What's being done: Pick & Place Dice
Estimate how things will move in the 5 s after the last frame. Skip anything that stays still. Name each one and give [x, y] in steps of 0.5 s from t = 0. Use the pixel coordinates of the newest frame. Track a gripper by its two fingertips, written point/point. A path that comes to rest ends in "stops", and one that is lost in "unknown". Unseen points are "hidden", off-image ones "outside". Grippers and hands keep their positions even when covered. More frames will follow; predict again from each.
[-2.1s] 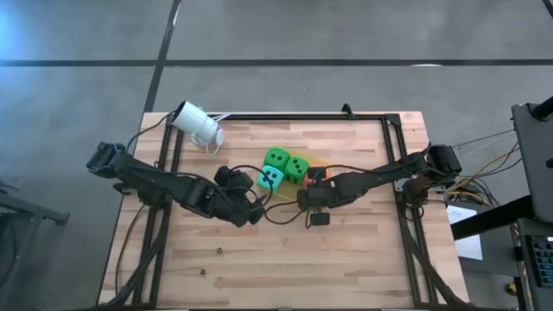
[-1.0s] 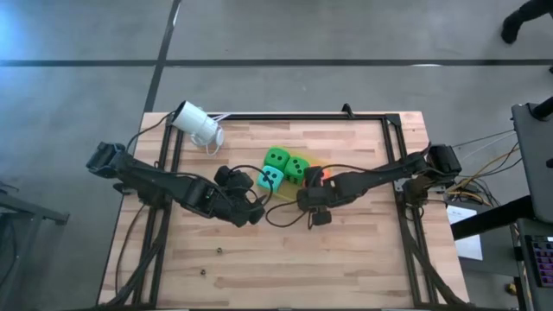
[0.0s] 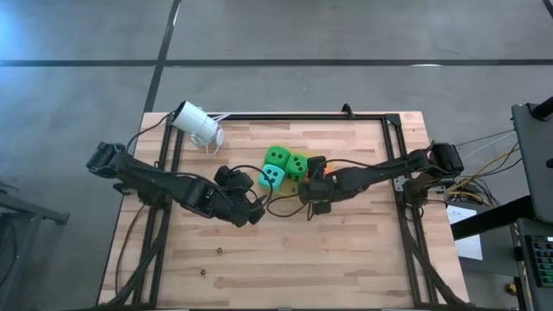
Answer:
robot's left gripper: [250, 177]/[266, 195] [249, 177]/[265, 195] [245, 183]/[260, 203] [226, 176]/[245, 188] [229, 175]/[248, 181] [225, 177]/[243, 181] [227, 174]/[246, 178] [226, 176]/[245, 182] [228, 177]/[247, 182] [230, 178]/[245, 182] [233, 180]/[241, 182]
robot's right gripper: [308, 186]/[308, 177] [313, 197]/[312, 187] [322, 209]/[320, 199] [329, 211]/[327, 201] stops

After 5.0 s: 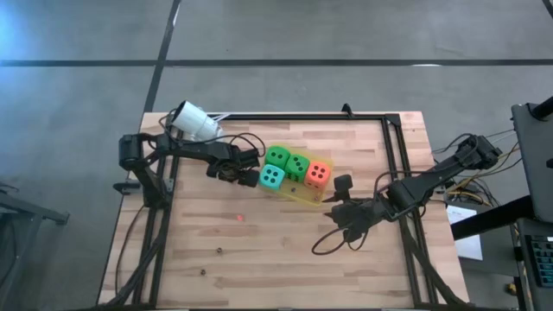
robot's left gripper: [233, 180]/[241, 182] [235, 180]/[237, 181] [236, 172]/[239, 173] [267, 164]/[269, 166] [279, 173]/[281, 175] [286, 174]/[287, 177] [289, 180]/[290, 183] [289, 181]/[291, 184] [289, 179]/[292, 187] stops
robot's right gripper: [325, 212]/[323, 202] [325, 212]/[323, 202] [325, 212]/[323, 202] [325, 212]/[323, 202] [325, 212]/[323, 202] [325, 212]/[323, 202] [325, 213]/[323, 202] [324, 213]/[323, 202] [324, 213]/[322, 202] [312, 206]/[310, 197] [307, 194]/[304, 185]

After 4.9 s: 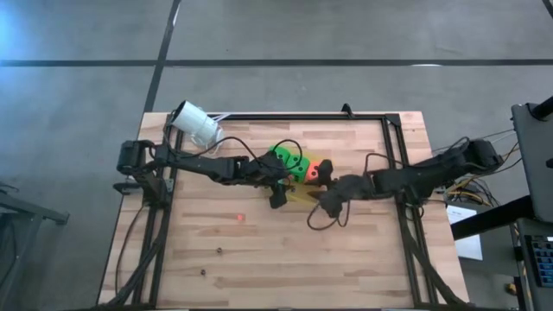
robot's left gripper: [291, 176]/[294, 187] [295, 176]/[296, 188] [294, 176]/[296, 188] [294, 176]/[296, 187] [269, 185]/[268, 197] [248, 213]/[247, 224] [241, 213]/[241, 224] [241, 214]/[240, 225] [242, 215]/[242, 226] [242, 220]/[241, 223] [247, 218]/[247, 221]
robot's right gripper: [307, 193]/[305, 184] [302, 192]/[298, 185] [298, 185]/[294, 179] [300, 184]/[296, 177] [318, 201]/[313, 192] [325, 212]/[321, 203] stops

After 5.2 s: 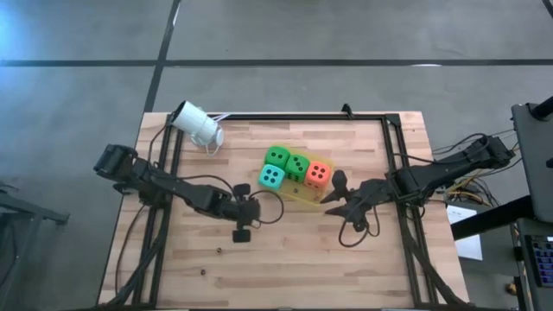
robot's left gripper: [256, 215]/[256, 218] [279, 189]/[279, 191] [286, 180]/[287, 183] [292, 177]/[293, 180] [297, 182]/[298, 185] [296, 179]/[299, 189] [296, 179]/[299, 190] [297, 180]/[299, 191] [298, 182]/[299, 193] [294, 182]/[295, 193] [269, 194]/[269, 205]
robot's right gripper: [325, 212]/[321, 203] [326, 211]/[321, 203] [325, 211]/[321, 202] [324, 211]/[320, 202] [324, 211]/[320, 202] [322, 207]/[319, 199] [318, 194]/[315, 186] [304, 193]/[300, 187] [298, 190]/[295, 184] [305, 187]/[301, 180] [322, 197]/[319, 189]

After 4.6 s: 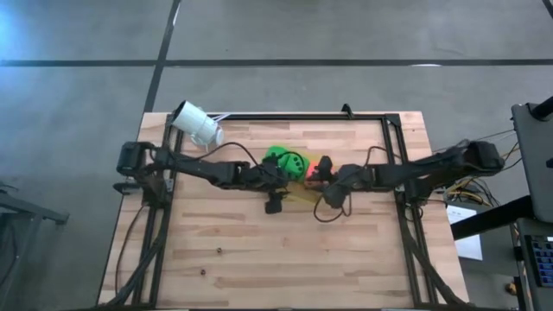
robot's left gripper: [290, 182]/[291, 193] [263, 201]/[264, 213] [234, 238]/[237, 249] [217, 246]/[220, 257] [219, 247]/[222, 257] [218, 246]/[222, 256] [218, 247]/[220, 254] [220, 252]/[220, 255] [240, 232]/[241, 235] [277, 210]/[277, 213] [292, 197]/[292, 200]
robot's right gripper: [309, 187]/[306, 180] [325, 200]/[322, 192] [331, 208]/[327, 199] [332, 213]/[328, 204] [332, 213]/[328, 204] [332, 213]/[328, 204] [332, 213]/[328, 204] [332, 213]/[328, 204] [329, 208]/[325, 199] [321, 207]/[317, 199] [308, 204]/[305, 197]

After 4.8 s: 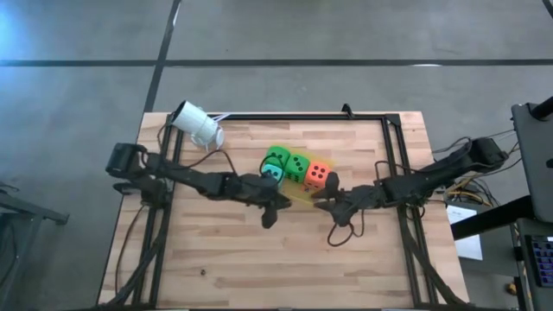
robot's left gripper: [290, 203]/[290, 206] [293, 191]/[294, 194] [294, 190]/[295, 193] [296, 188]/[297, 193] [295, 183]/[297, 191] [275, 188]/[276, 197] [249, 226]/[249, 236] [219, 255]/[219, 265] [212, 269]/[212, 279] [205, 275]/[205, 285] [202, 268]/[202, 278]
robot's right gripper: [314, 204]/[311, 197] [302, 196]/[299, 189] [300, 194]/[298, 187] [300, 194]/[298, 187] [300, 193]/[297, 186] [307, 197]/[305, 189] [318, 207]/[316, 197] [325, 219]/[321, 209] stops

